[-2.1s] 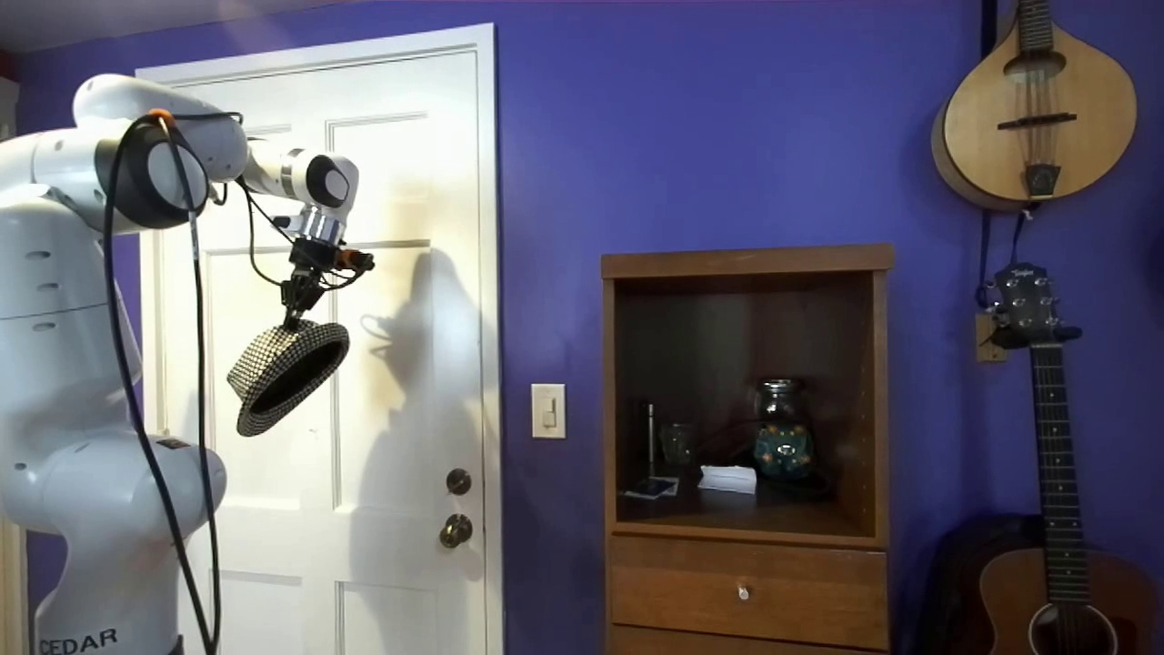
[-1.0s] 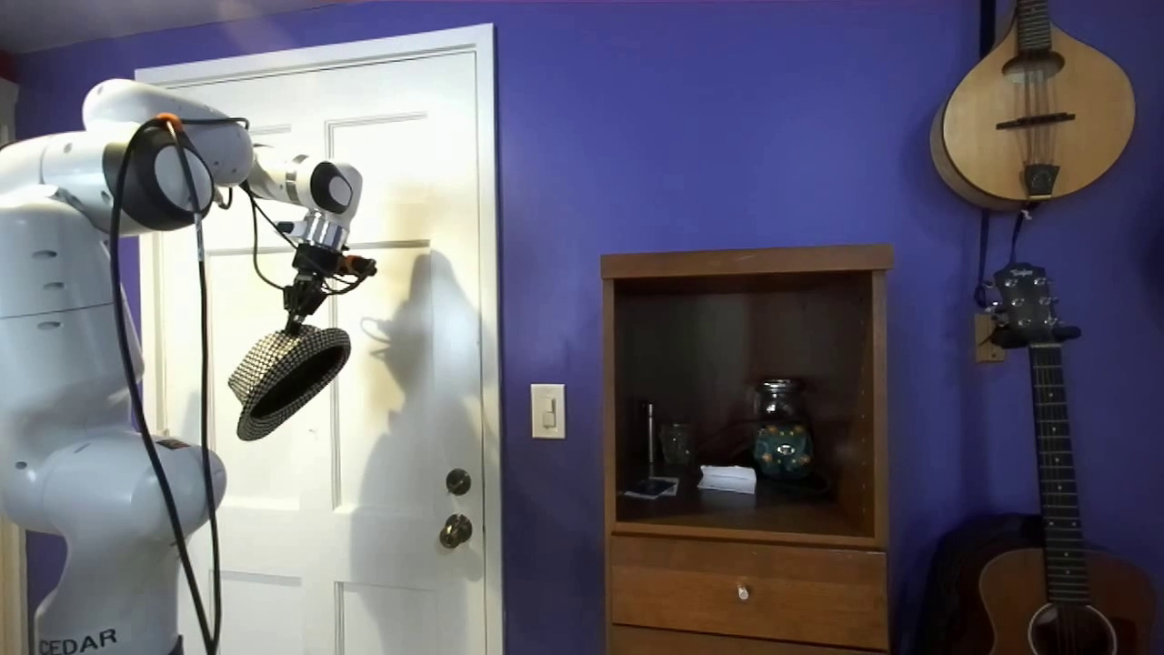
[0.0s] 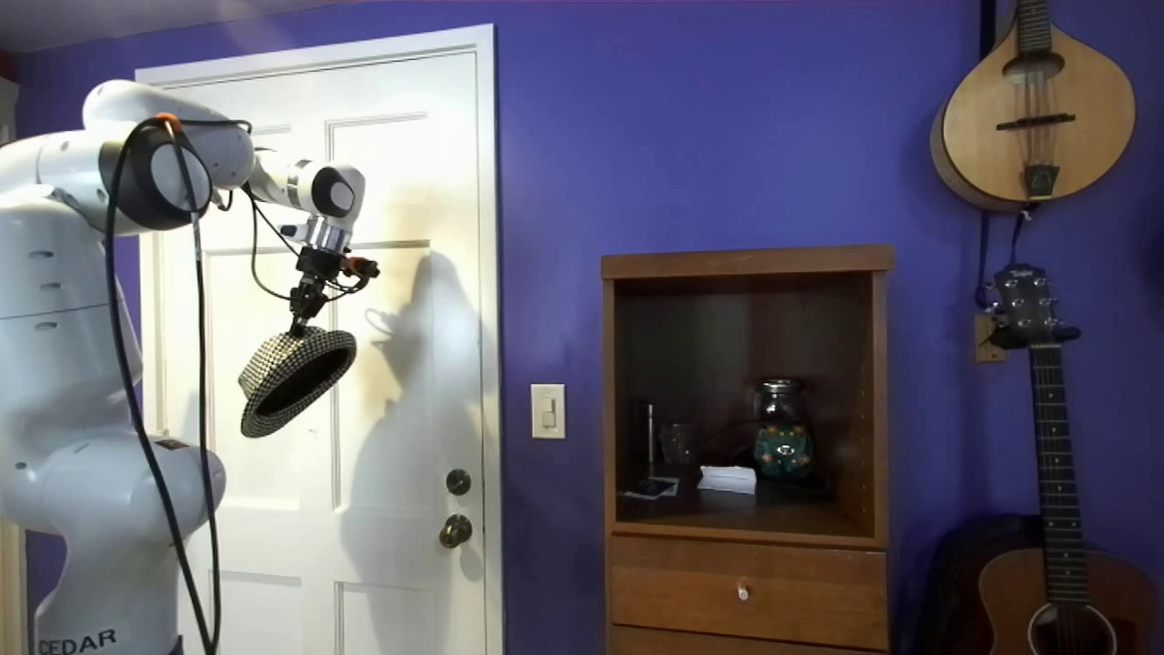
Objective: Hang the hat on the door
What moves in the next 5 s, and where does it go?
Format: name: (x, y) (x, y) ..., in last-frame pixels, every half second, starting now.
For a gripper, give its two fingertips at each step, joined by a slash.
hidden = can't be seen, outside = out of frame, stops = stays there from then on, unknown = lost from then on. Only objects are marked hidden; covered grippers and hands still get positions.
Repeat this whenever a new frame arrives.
checkered fedora hat: (295, 377) (302, 385) (309, 393) (310, 397) (313, 404) (294, 407) (250, 393) (229, 396) (236, 400) (236, 410) (260, 429)
gripper: (298, 336)/(299, 336) (305, 343)/(306, 344) (306, 364)/(307, 365) (305, 366)/(306, 366) (303, 371)/(304, 371) (296, 376)/(297, 376) (258, 365)/(259, 365) (236, 367)/(236, 368) (241, 372)/(242, 373) (243, 389)/(244, 389) (268, 403)/(269, 403)

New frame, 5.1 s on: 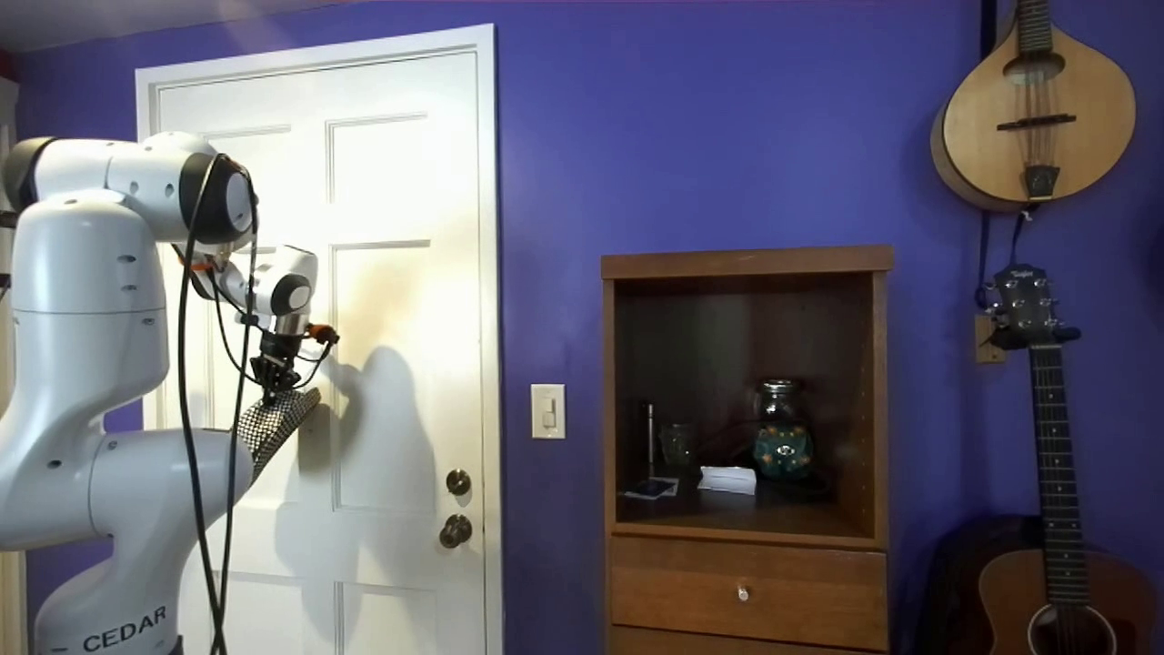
checkered fedora hat: (264, 431) (271, 437) (271, 449) (264, 457) (256, 463) (256, 467) (256, 467) (256, 466) (258, 462) (260, 457) (271, 469)
gripper: (269, 404)/(270, 404) (273, 407)/(274, 408) (268, 421)/(269, 421) (263, 432)/(264, 433) (260, 441)/(261, 442) (261, 445)/(262, 446) (261, 445)/(262, 446) (262, 444)/(263, 444) (255, 439)/(256, 439) (261, 433)/(263, 433) (277, 443)/(278, 444)

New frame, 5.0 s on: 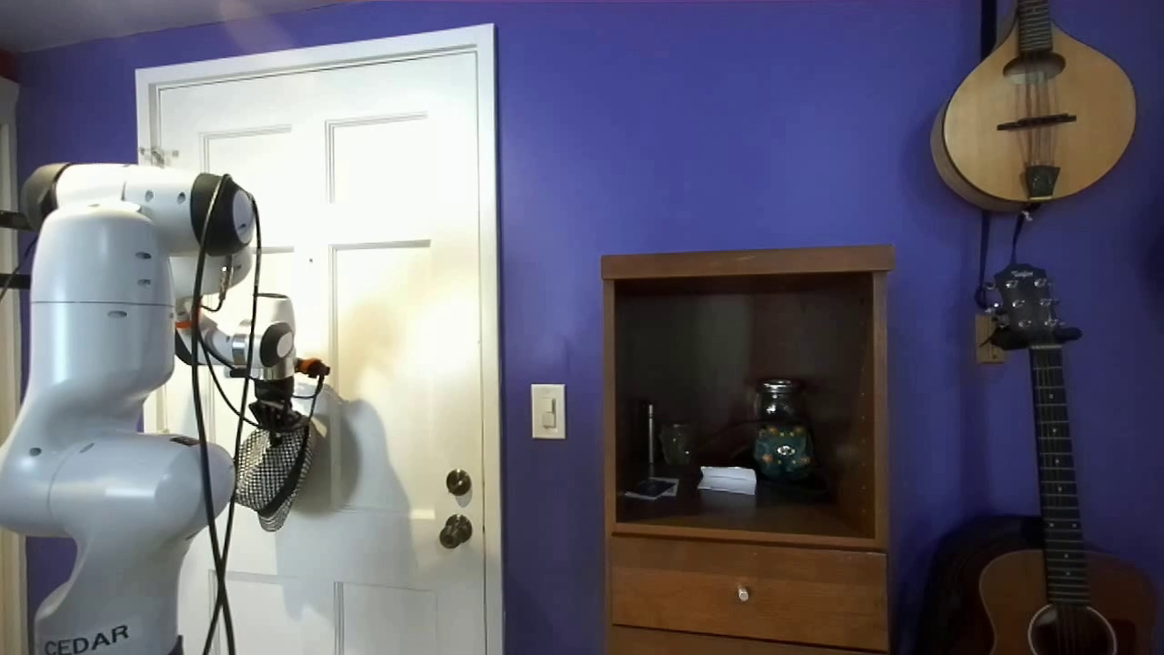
checkered fedora hat: (271, 469) (286, 473) (291, 472) (293, 471) (291, 471) (294, 471) (298, 472) stops
gripper: (277, 443)/(278, 444) (295, 451)/(296, 451) (297, 458)/(297, 458) (290, 455)/(304, 461) (278, 453)/(305, 466) (274, 454)/(300, 469) (263, 451)/(286, 469) (259, 444)/(282, 461) (259, 433)/(281, 448) (268, 410)/(293, 421) (279, 385)/(307, 389)

